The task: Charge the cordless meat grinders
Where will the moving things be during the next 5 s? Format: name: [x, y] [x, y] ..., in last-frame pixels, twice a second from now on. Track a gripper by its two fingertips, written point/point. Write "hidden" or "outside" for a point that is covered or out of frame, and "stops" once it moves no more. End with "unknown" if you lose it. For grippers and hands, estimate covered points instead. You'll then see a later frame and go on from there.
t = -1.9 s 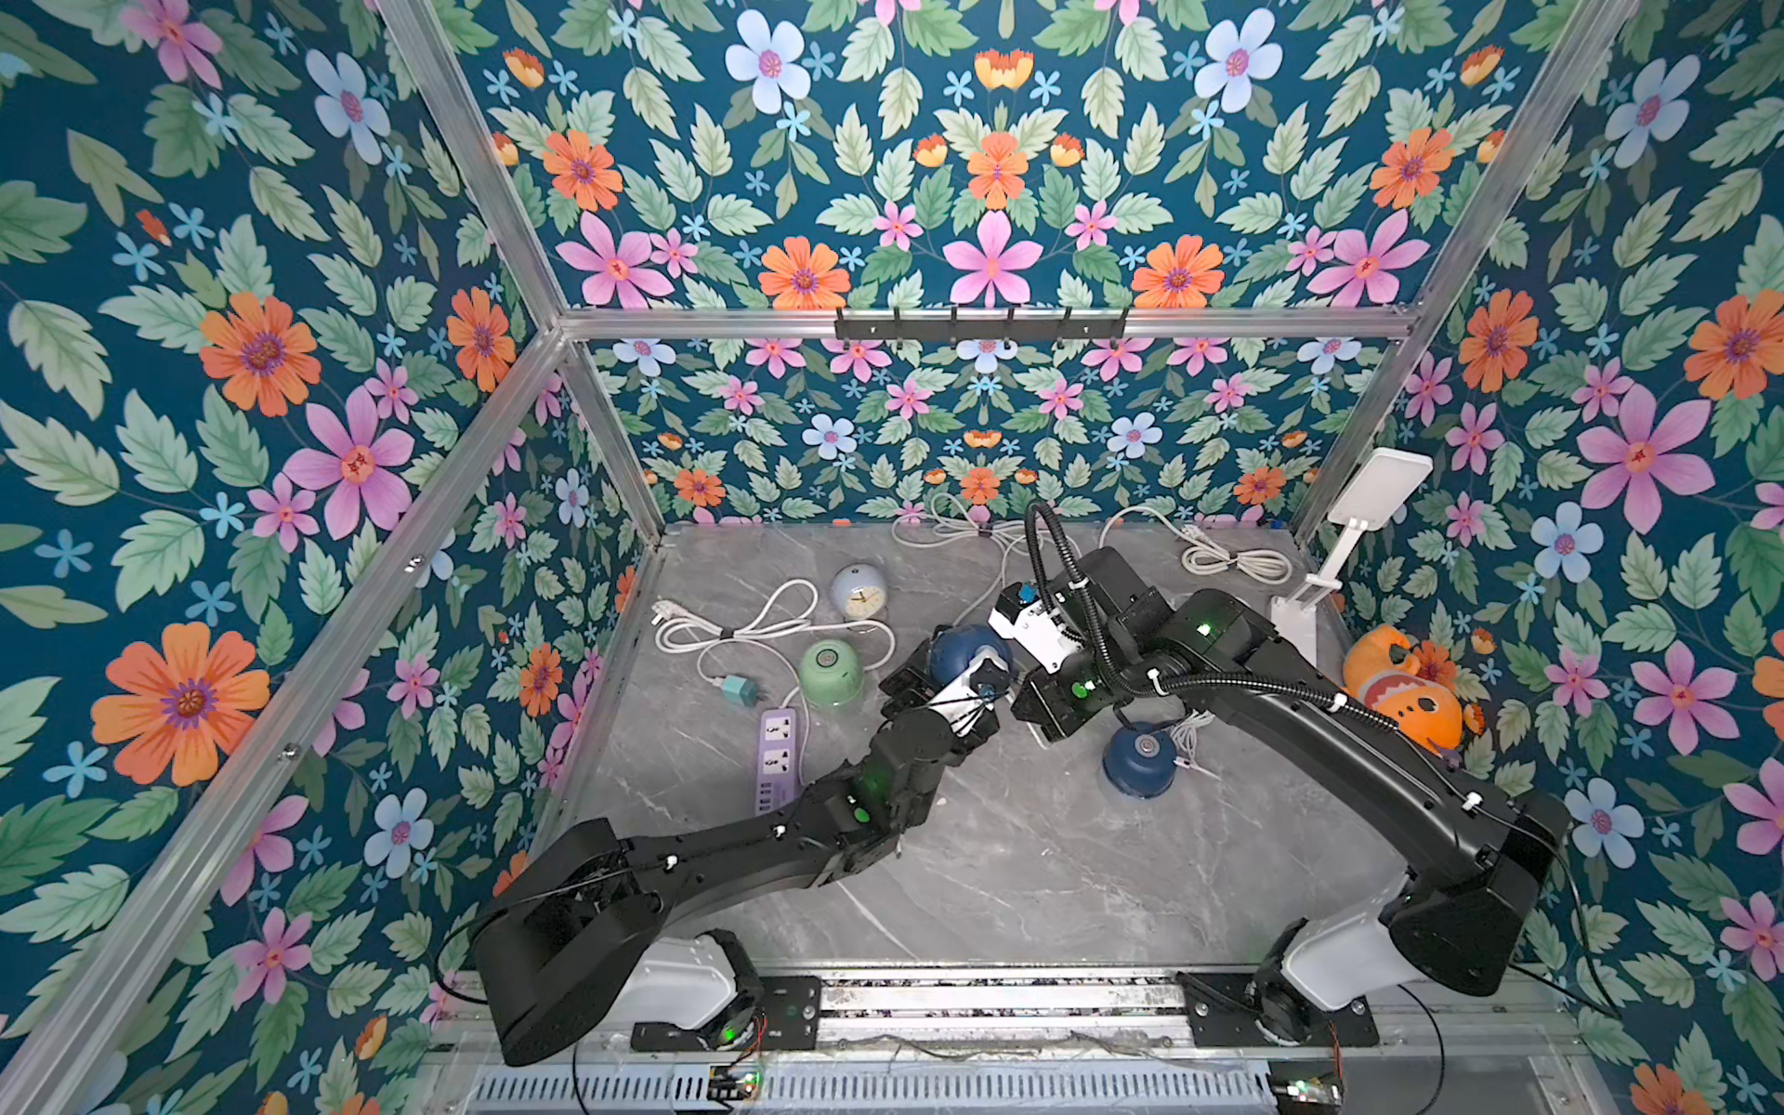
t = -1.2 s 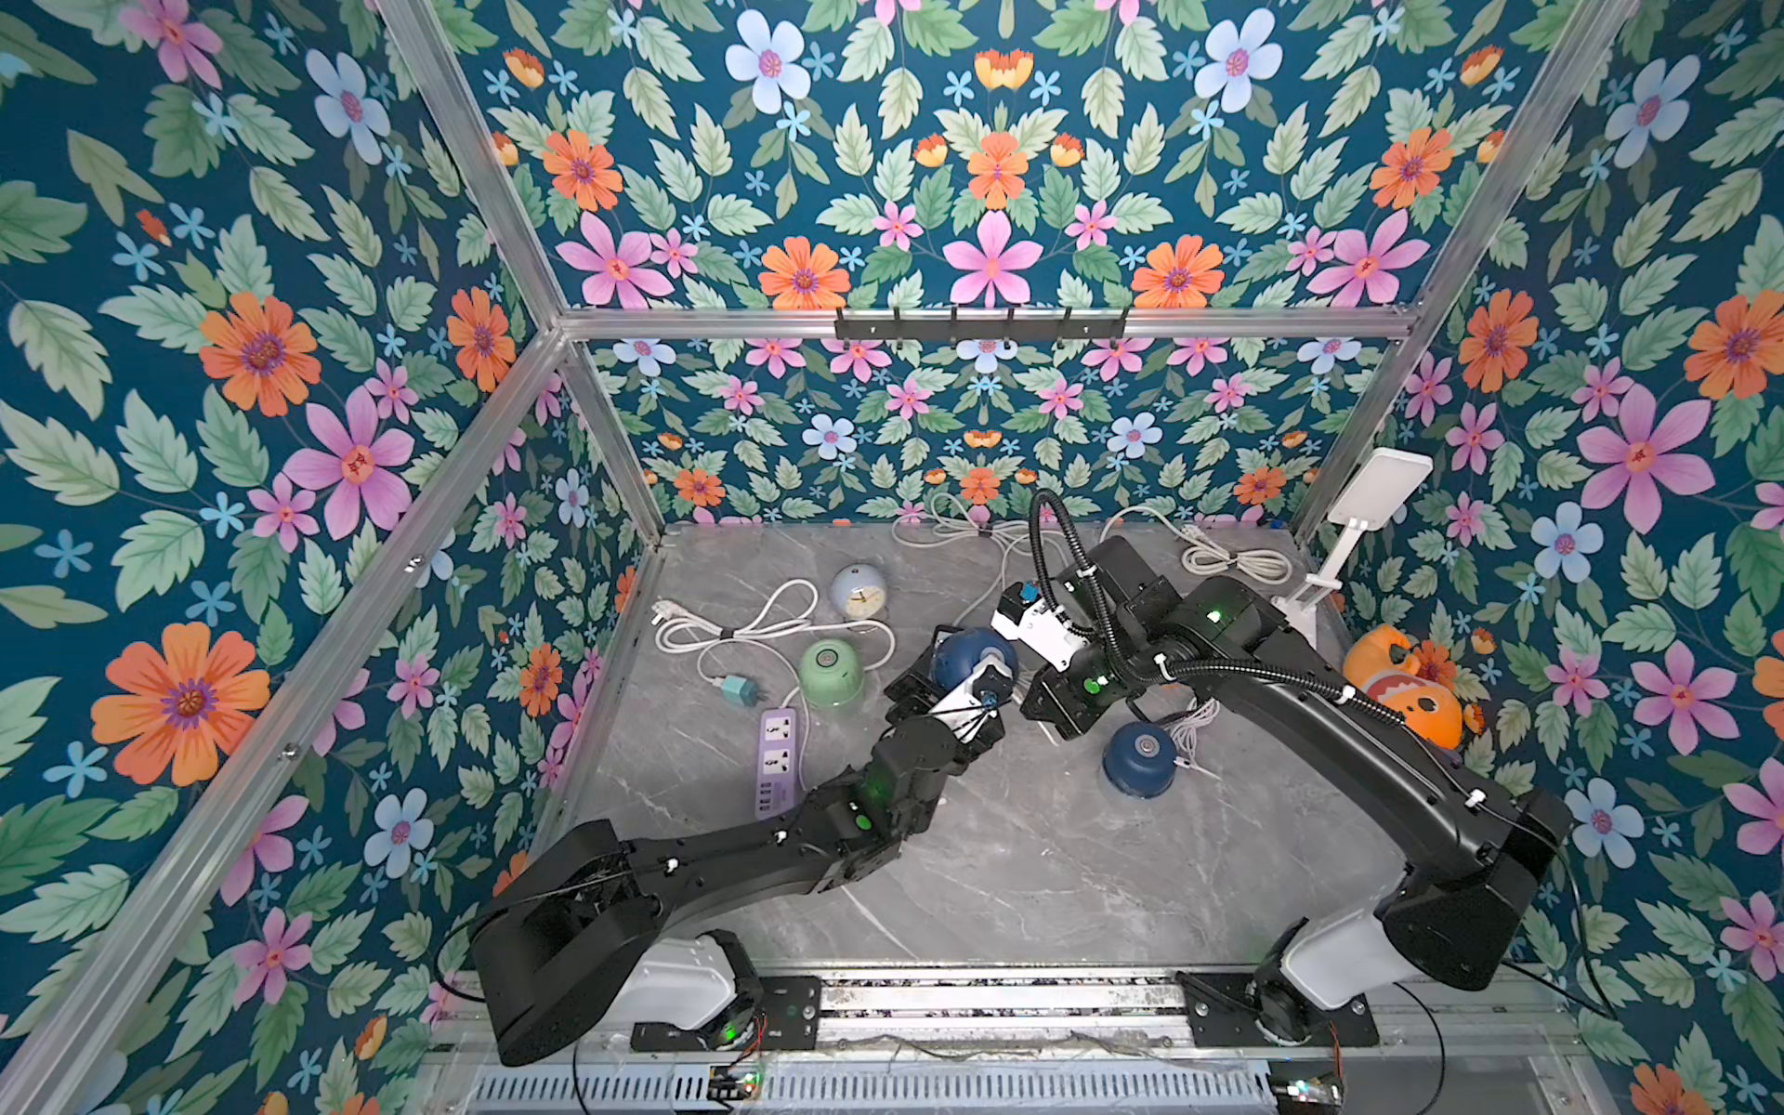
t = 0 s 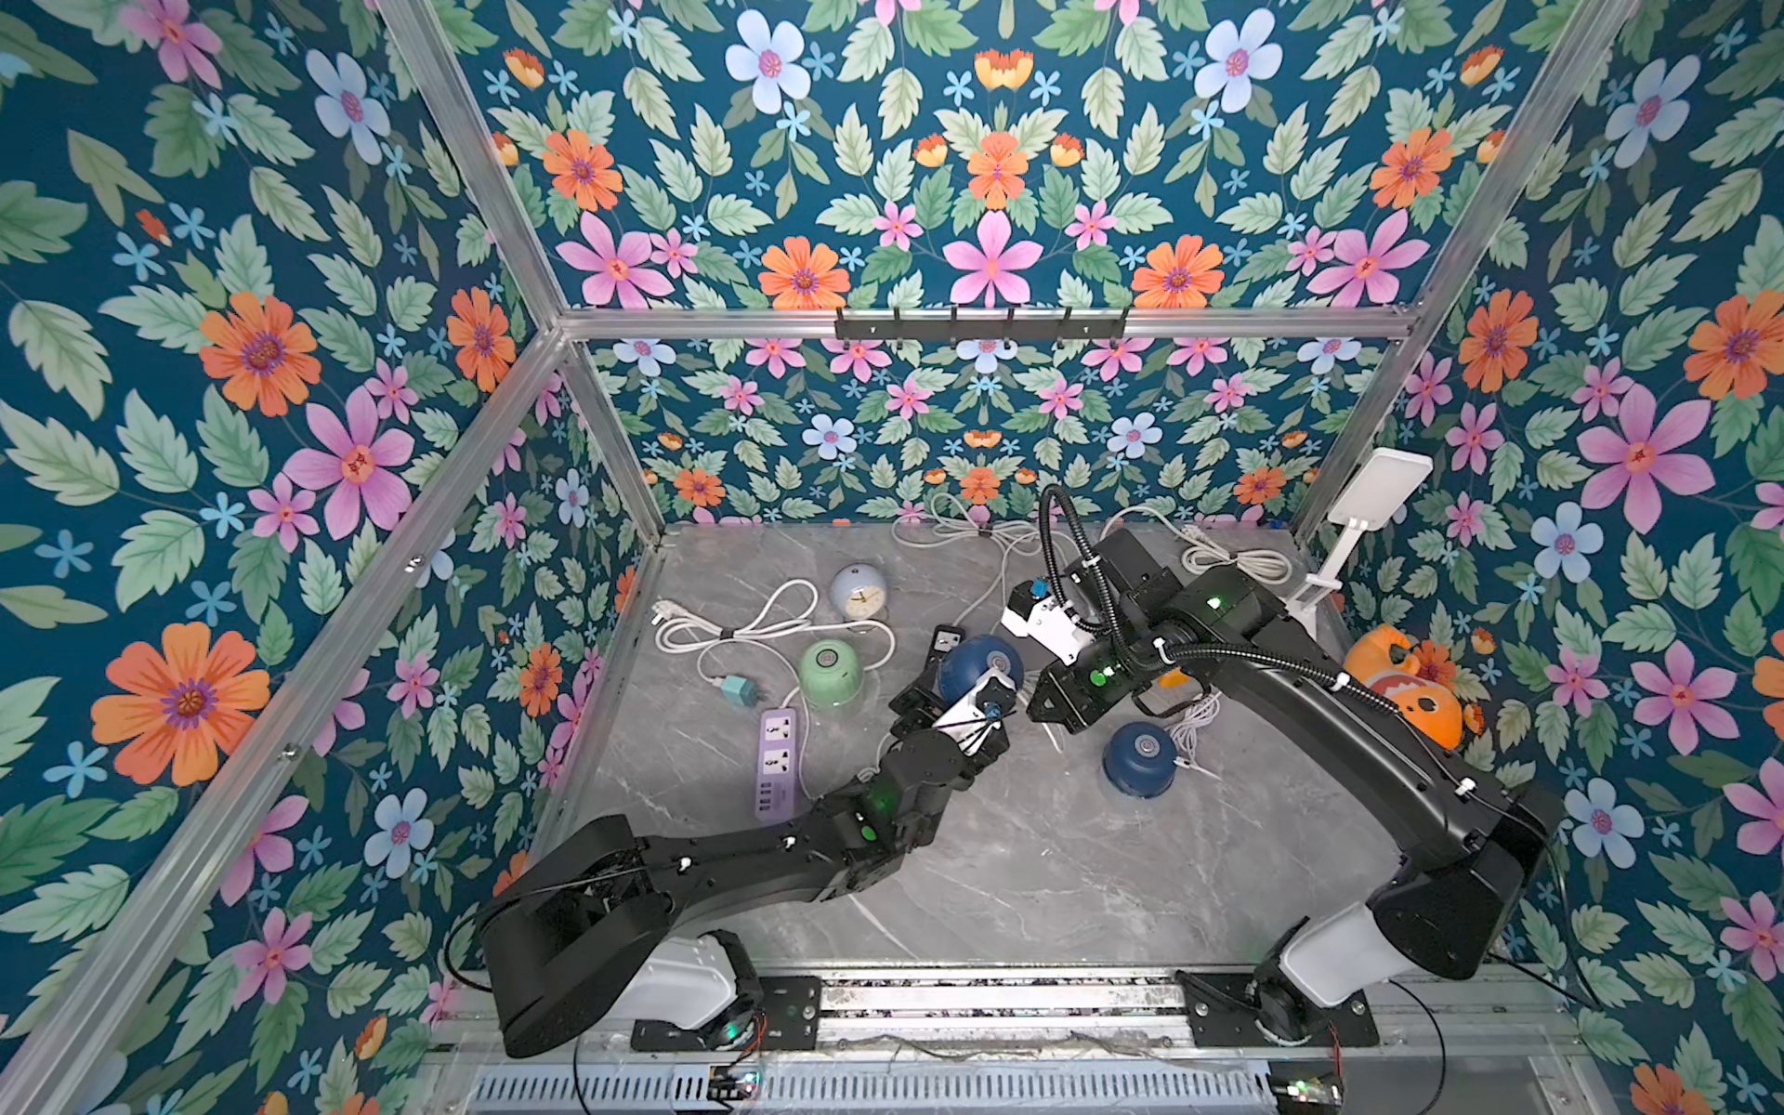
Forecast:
dark blue meat grinder: [981, 672] [990, 705] [995, 739] [1023, 733] stops
light green charger plug: hidden hidden [1101, 633] [1101, 633] [1101, 633] [1101, 633] hidden [1101, 633] [1103, 637] [1104, 634] [1075, 606]
robot's left gripper: [943, 665]/[994, 705] [950, 696]/[999, 737] [964, 738]/[1016, 768] [1000, 732]/[1053, 758] [1002, 731]/[1061, 762] [987, 738]/[1049, 768] [955, 757]/[1019, 783] [937, 725]/[1006, 744] [891, 724]/[957, 736] [891, 717]/[957, 727] [917, 627]/[979, 632]
robot's right gripper: [1029, 715]/[1033, 712] [1034, 720]/[1061, 696] [1062, 697]/[1094, 678] [1067, 688]/[1101, 672] [1064, 685]/[1101, 669] [1054, 675]/[1096, 657] [1071, 616]/[1111, 613] [1082, 605]/[1122, 610] [1083, 631]/[1124, 633] [1091, 633]/[1114, 634] [1068, 582]/[1092, 581]

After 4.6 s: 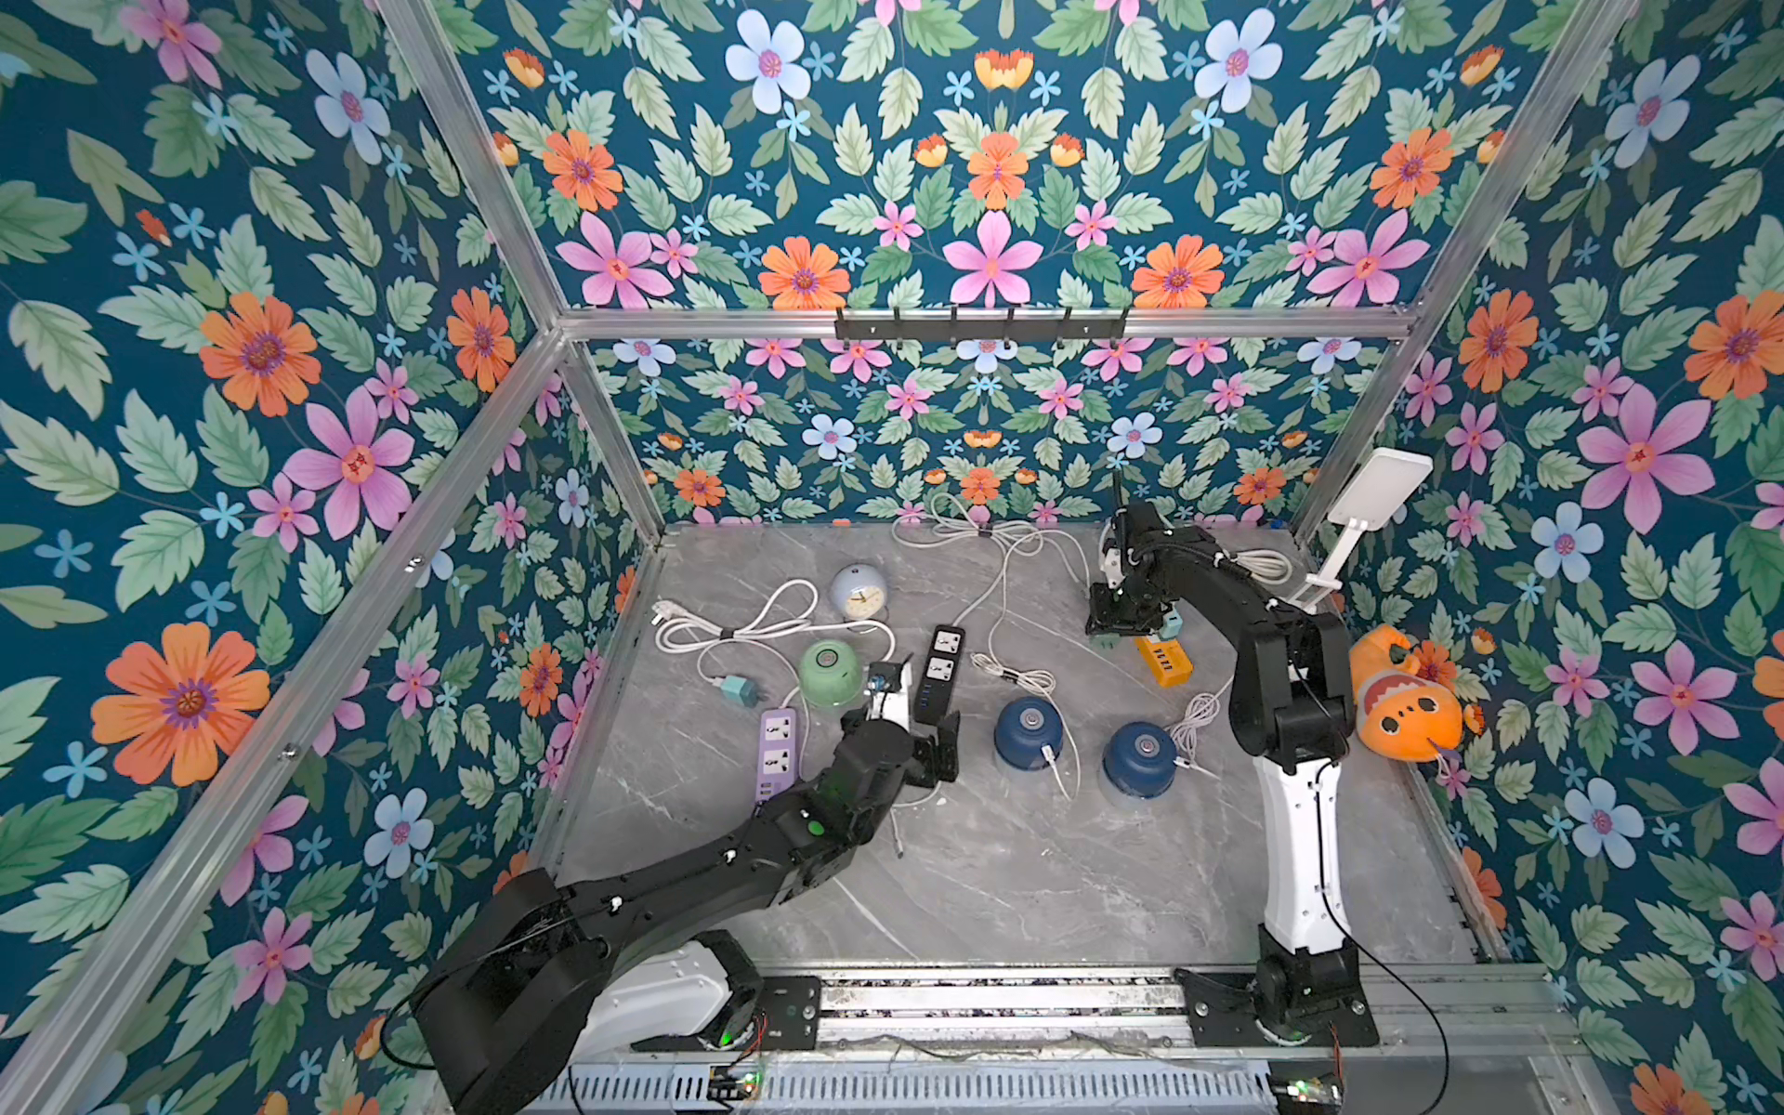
light green charger plug: [1104, 633] [1068, 599] [1034, 631] [1036, 602] [1028, 590] [1023, 588] [1023, 585] [1015, 583] [998, 583] [1004, 595] [1010, 606]
robot's left gripper: [890, 707]/[955, 715] [929, 617]/[988, 621] [974, 652]/[1010, 648] [946, 683]/[988, 698] [964, 638]/[1015, 666] [992, 608]/[1036, 624] [1004, 597]/[1036, 604] [1015, 601]/[1028, 604] [973, 576]/[984, 580] [1001, 604]/[1004, 604] [1004, 608]/[1007, 608]
robot's right gripper: [1094, 630]/[1113, 631] [1052, 598]/[1074, 593] [1025, 651]/[1045, 638] [1024, 611]/[1046, 609] [1016, 581]/[1032, 594] [1012, 580]/[1026, 594] [1005, 588]/[1020, 602] [1010, 590]/[1025, 603] [1085, 598]/[1091, 608] [1047, 597]/[1050, 605] [1014, 597]/[1017, 604]

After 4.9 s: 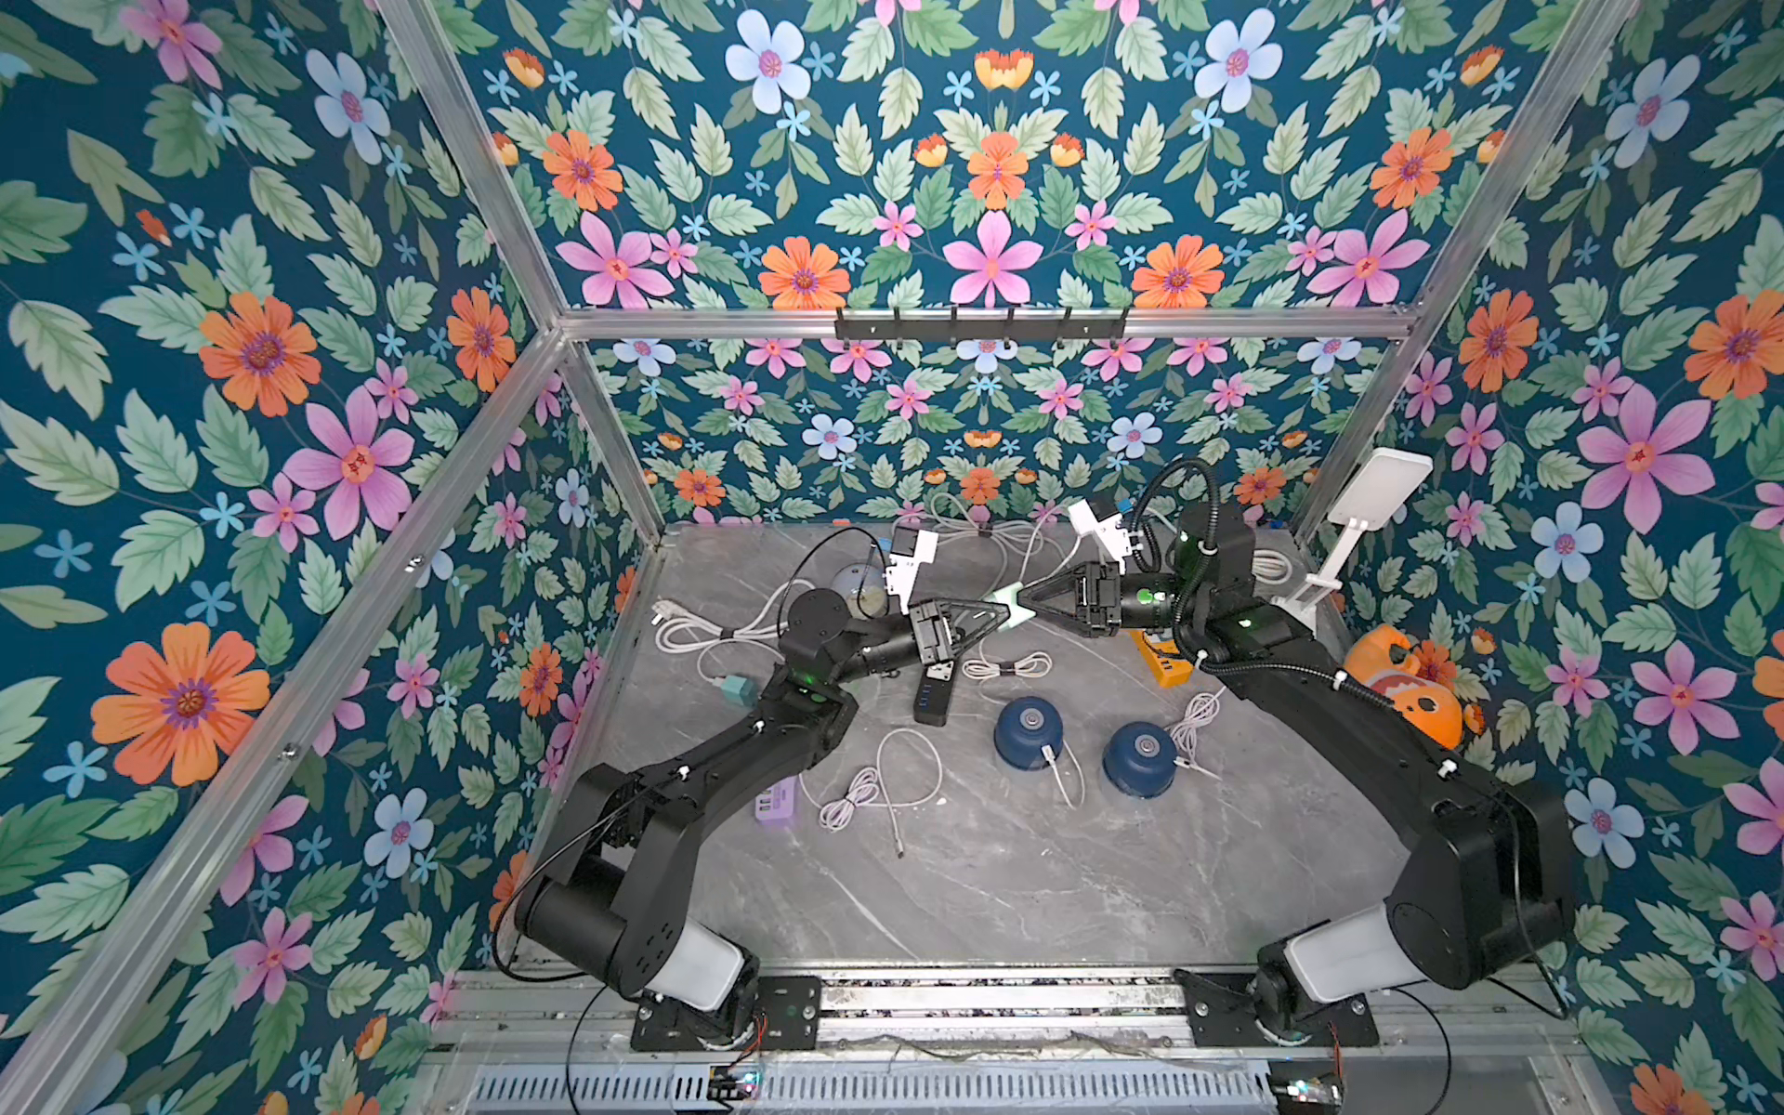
light green charger plug: [1009, 605] [1015, 612] [1021, 619] hidden hidden [987, 622] [976, 641] [973, 641] [969, 637] [967, 636] hidden
robot's left gripper: [1004, 608]/[1006, 608] [1004, 609]/[1005, 609] [977, 606]/[990, 604] [901, 685]/[935, 669] [913, 705]/[946, 692] [928, 695]/[957, 679] [860, 703]/[899, 688] [840, 726]/[881, 711] [835, 733]/[876, 718] stops
robot's right gripper: [1019, 596]/[1021, 603] [1004, 594]/[1004, 597] [1008, 599]/[1012, 603] [1044, 616]/[1061, 617] [1034, 610]/[1053, 609] [983, 615]/[1000, 615] [970, 629]/[987, 629] stops

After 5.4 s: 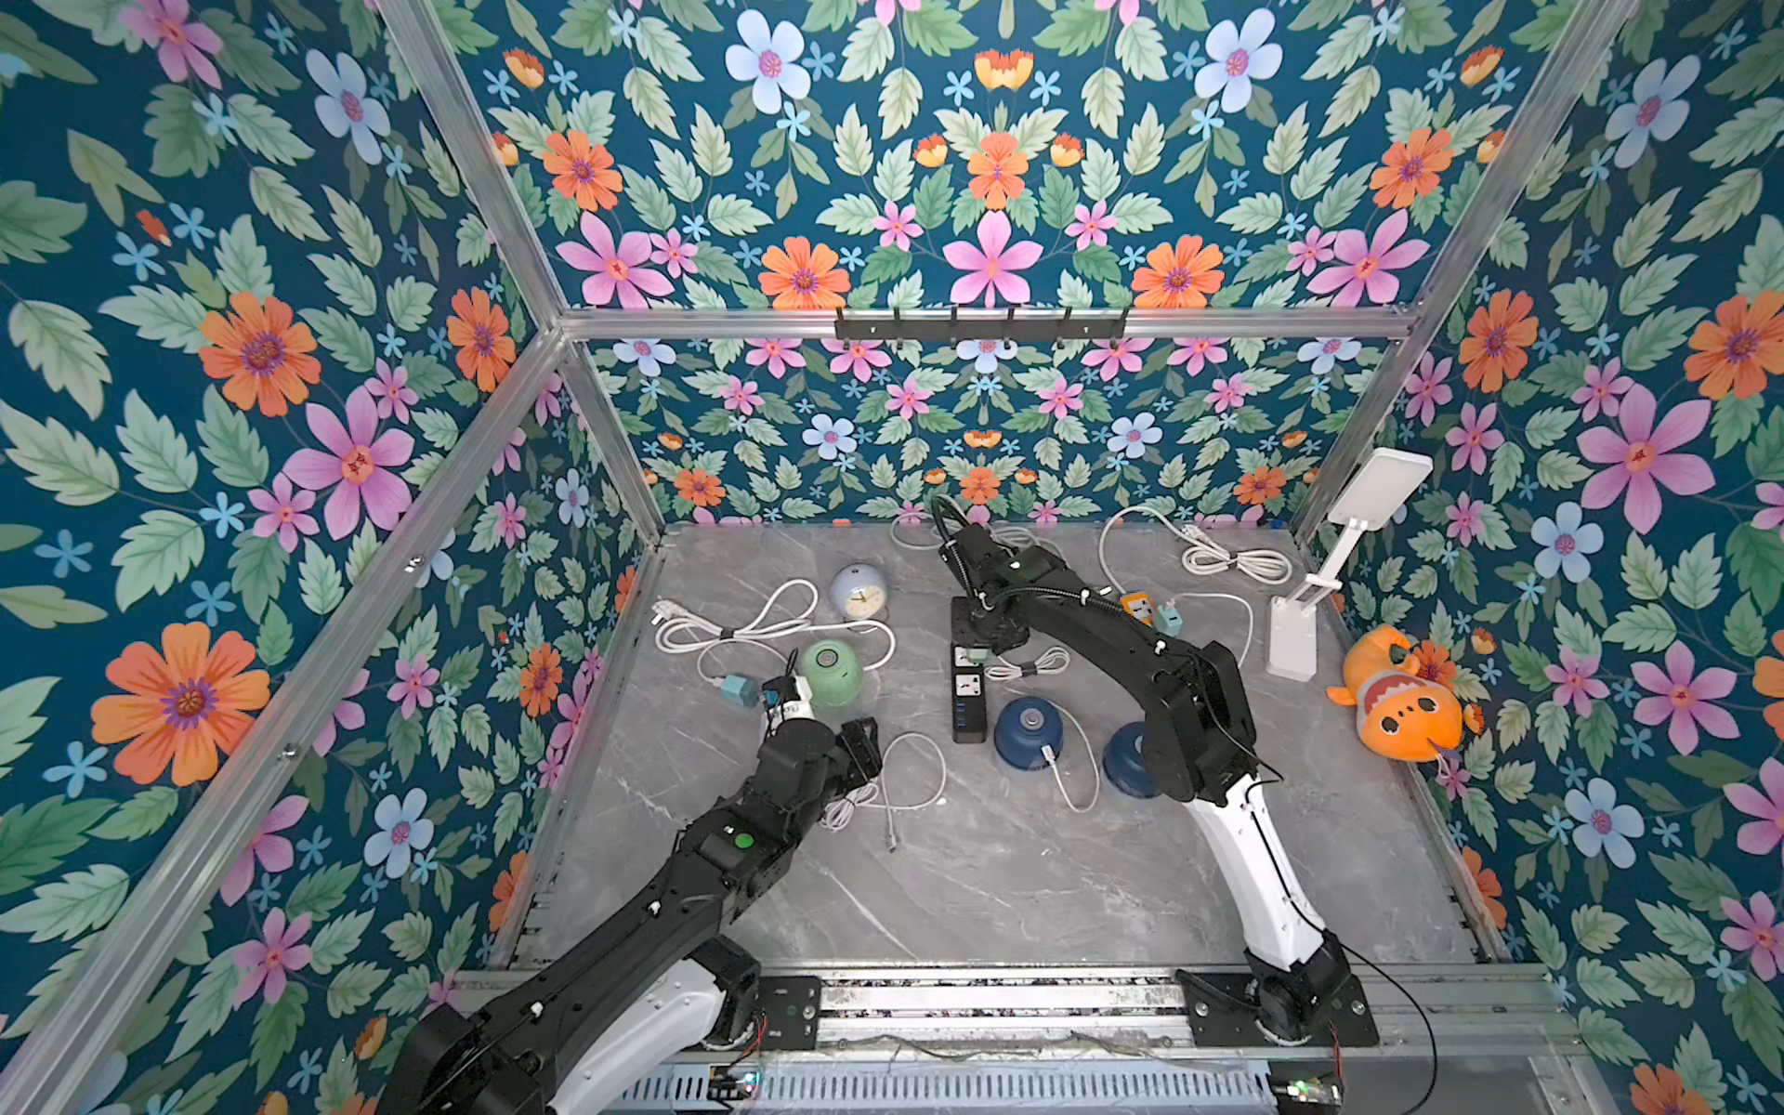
black power strip: [970, 694] [970, 691] [990, 661] [1017, 647] stops
robot's left gripper: [830, 741]/[874, 724] [828, 743]/[871, 727] [800, 725]/[855, 704] [768, 740]/[823, 715] [765, 745]/[810, 725] [806, 767]/[833, 756] [864, 839]/[888, 831] [887, 834]/[906, 828] [898, 832]/[900, 832] [965, 754]/[970, 756] [962, 781]/[966, 784]
robot's right gripper: [970, 637]/[988, 637] [973, 650]/[990, 650] [998, 617]/[1015, 617] [1039, 587]/[1055, 588] [1009, 589]/[1046, 593] [1010, 593]/[1042, 595] [1021, 621]/[1057, 614] [1034, 650]/[1069, 643] [1034, 647]/[1068, 640] [1003, 678]/[1028, 662] [1027, 776]/[1041, 730]

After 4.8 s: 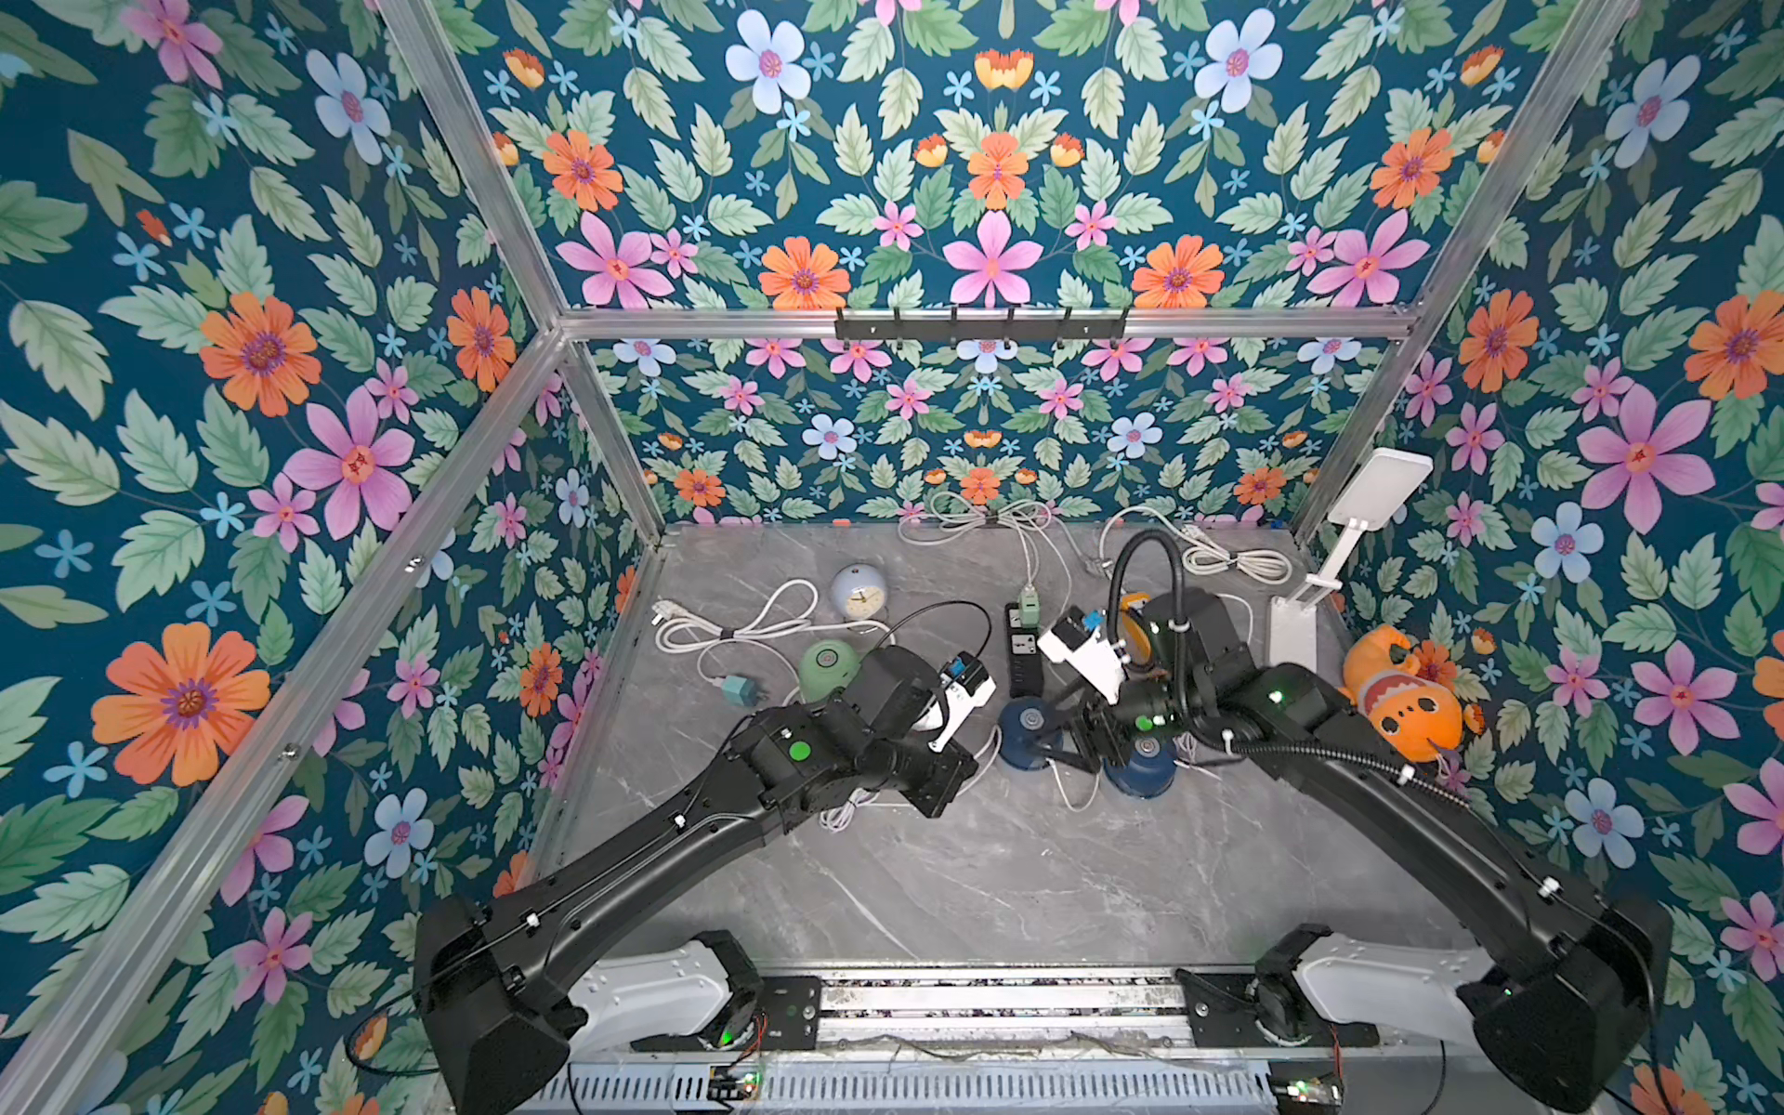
robot's left gripper: [972, 769]/[976, 772] [959, 790]/[963, 794] [950, 805]/[954, 809] [946, 806]/[950, 810] [941, 802]/[945, 806] [859, 750]/[903, 762] [927, 739]/[944, 722] [922, 729]/[930, 710] [915, 721]/[920, 706] stops
robot's right gripper: [1023, 745]/[1040, 713] [992, 778]/[997, 723] [973, 790]/[972, 752] [955, 789]/[953, 765] [953, 784]/[953, 780] [969, 781]/[969, 778] [993, 707]/[994, 704] [965, 710]/[967, 707] [956, 718]/[957, 715] [950, 726]/[951, 723] [946, 734]/[970, 689]

